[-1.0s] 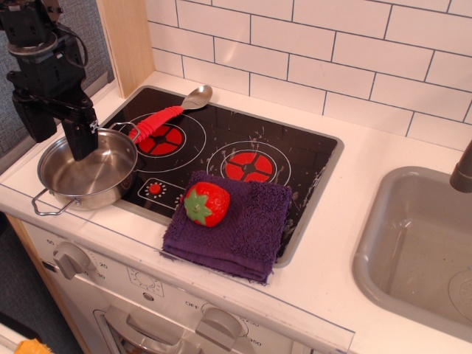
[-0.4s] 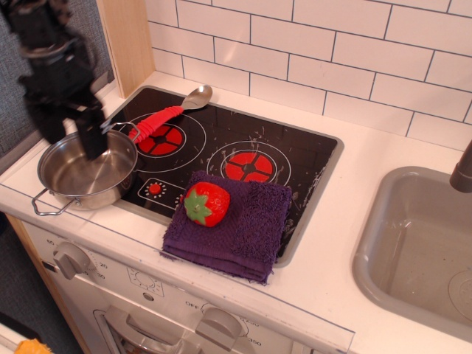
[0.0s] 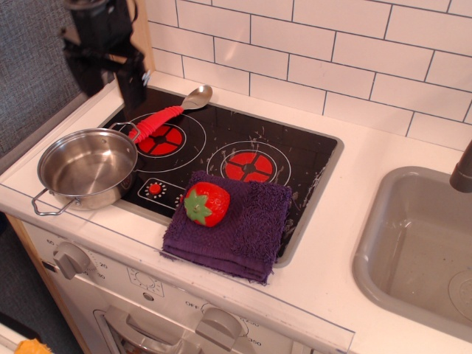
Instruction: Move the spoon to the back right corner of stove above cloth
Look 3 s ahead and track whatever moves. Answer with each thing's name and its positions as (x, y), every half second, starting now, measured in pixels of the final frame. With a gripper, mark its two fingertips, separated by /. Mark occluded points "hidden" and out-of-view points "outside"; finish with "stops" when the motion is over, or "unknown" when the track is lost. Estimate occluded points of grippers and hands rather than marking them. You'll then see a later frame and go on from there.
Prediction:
red-handled metal spoon: (170, 114) (170, 114) (170, 114) (177, 116) (237, 132) (270, 141) (286, 145)
black robot gripper: (92, 93)/(135, 108) (125, 102)/(161, 118) (132, 122)/(162, 136) (150, 126)/(171, 137) (208, 142)/(228, 154) (236, 149)/(262, 164) (246, 150)/(280, 169)

